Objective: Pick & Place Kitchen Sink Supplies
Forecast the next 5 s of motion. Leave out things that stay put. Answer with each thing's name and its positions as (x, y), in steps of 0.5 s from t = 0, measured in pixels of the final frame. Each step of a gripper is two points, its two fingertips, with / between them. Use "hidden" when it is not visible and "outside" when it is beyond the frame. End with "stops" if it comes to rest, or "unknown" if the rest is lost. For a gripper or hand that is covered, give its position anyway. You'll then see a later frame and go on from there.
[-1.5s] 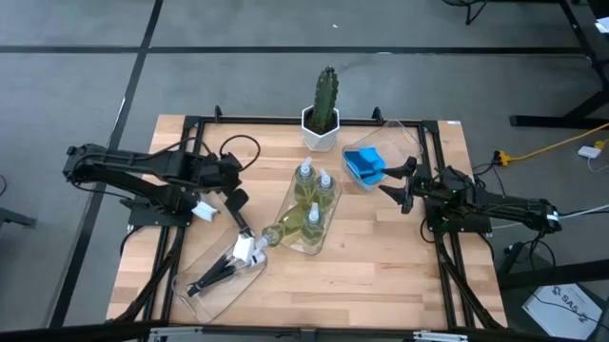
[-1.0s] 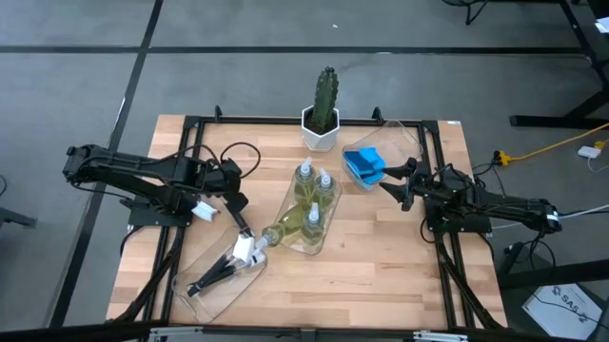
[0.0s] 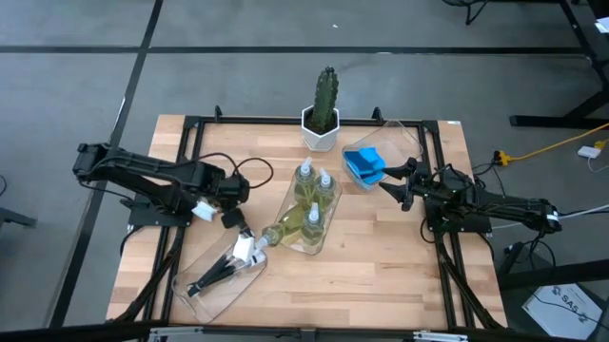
black-handled dish brush: (228, 205) (228, 205) (228, 205) (228, 205) (228, 205) (233, 206) (233, 194) (229, 176) stops
robot's left gripper: (234, 203)/(234, 204) (230, 196)/(228, 204) (234, 189)/(232, 201) (227, 188)/(224, 199) (230, 191)/(226, 202) (230, 195)/(226, 206) (227, 171)/(229, 182) (233, 165)/(234, 174) (241, 160)/(242, 172) (253, 167)/(257, 179) (242, 178)/(242, 190)

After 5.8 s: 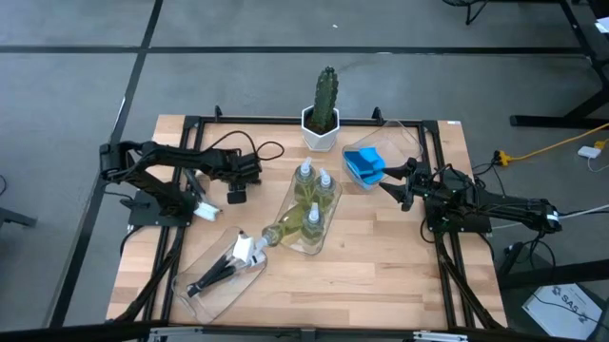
black-handled dish brush: (227, 177) (234, 166) (245, 153) (236, 182) (222, 237) (226, 255) (228, 266) (229, 275) (230, 279) stops
robot's left gripper: (241, 176)/(241, 183) (247, 155)/(250, 161) (248, 139)/(251, 145) (238, 166)/(237, 172) (236, 221)/(235, 223) (237, 238)/(238, 239) (241, 251)/(241, 253) (241, 259)/(241, 262) (239, 265)/(240, 269) (233, 268)/(235, 273) (237, 246)/(237, 251)

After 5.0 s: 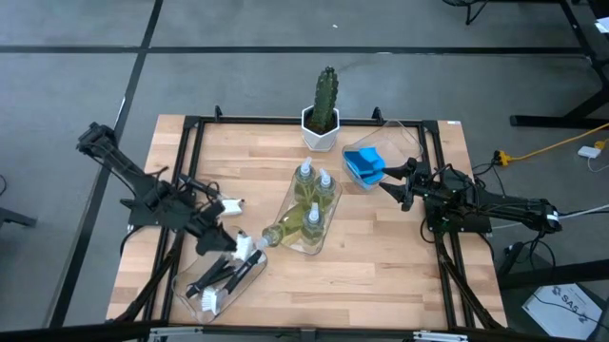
black-handled dish brush: (210, 194) (210, 194) (210, 194) (210, 194) (210, 194) (210, 193) (212, 192) (217, 189) (221, 181) (225, 171) (242, 175)
robot's left gripper: (237, 246)/(237, 251) (242, 209)/(245, 215) (229, 187)/(232, 193) (217, 188)/(218, 194) (210, 183)/(212, 192) (207, 185)/(210, 199) (211, 186)/(212, 199) (215, 189)/(217, 197) (222, 185)/(223, 190) (229, 174)/(232, 177) (251, 177)/(251, 181)

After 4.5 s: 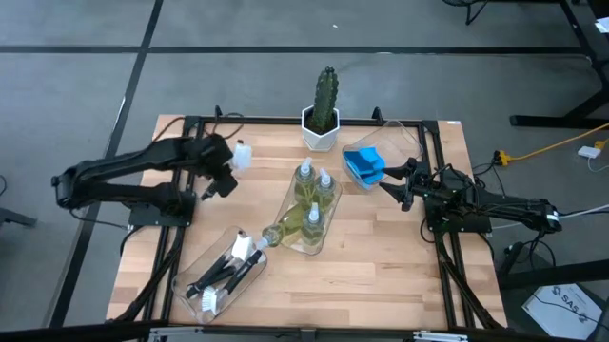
black-handled dish brush: (225, 171) (242, 175) (243, 219) (235, 254) (228, 269) (229, 272) stops
robot's left gripper: (229, 174)/(232, 177) (251, 177)/(251, 181) (254, 220)/(254, 223) (248, 257)/(249, 260) (230, 270)/(231, 274) (229, 268)/(233, 276) (229, 270)/(233, 278) (229, 261)/(231, 270) (243, 217)/(244, 228) (262, 196)/(261, 207) (251, 181)/(250, 193)

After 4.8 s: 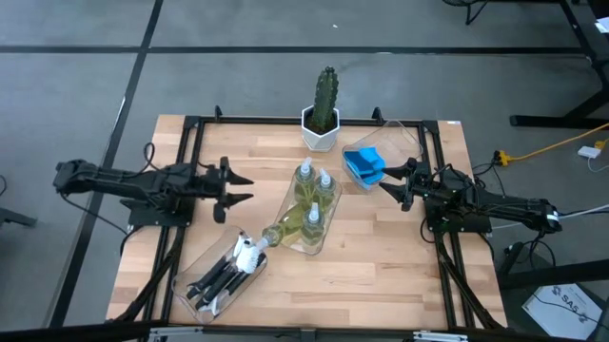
robot's left gripper: (255, 184)/(254, 195) (248, 177)/(249, 188) (246, 173)/(247, 184) stops

